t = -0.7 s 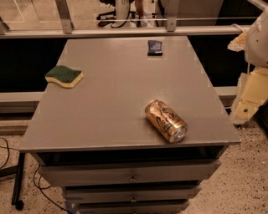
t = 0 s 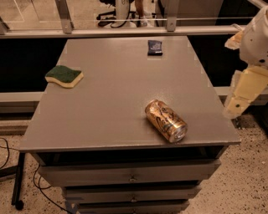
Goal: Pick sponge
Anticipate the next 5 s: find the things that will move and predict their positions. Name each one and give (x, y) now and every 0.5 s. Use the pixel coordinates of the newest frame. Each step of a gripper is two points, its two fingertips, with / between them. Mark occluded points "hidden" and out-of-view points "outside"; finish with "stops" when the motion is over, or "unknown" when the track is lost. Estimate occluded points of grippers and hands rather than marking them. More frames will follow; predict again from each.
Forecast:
robot gripper: (228, 117)/(227, 107) (197, 90)/(197, 83) (166, 75)/(167, 69) (131, 75)/(132, 69) (104, 76)/(106, 70) (82, 79)/(84, 71) (60, 81)/(62, 73) (53, 91)/(57, 80) (53, 93)/(58, 80) (54, 91)/(59, 78) (56, 87)/(60, 76)

